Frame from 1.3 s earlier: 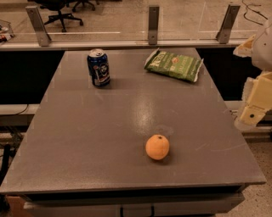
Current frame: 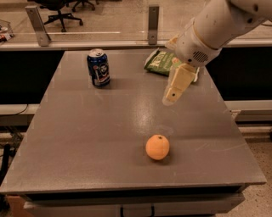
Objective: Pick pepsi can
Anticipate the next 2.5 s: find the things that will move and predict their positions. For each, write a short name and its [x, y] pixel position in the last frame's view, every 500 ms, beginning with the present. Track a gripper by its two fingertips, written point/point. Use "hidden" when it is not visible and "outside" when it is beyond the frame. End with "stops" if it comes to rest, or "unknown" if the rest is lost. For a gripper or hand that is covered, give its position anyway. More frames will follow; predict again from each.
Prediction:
robot gripper: [167, 103]/[166, 45] [140, 94]/[142, 43] [119, 88]/[125, 42] [105, 87]/[114, 46] [94, 82]/[104, 51] [88, 78]/[97, 55]

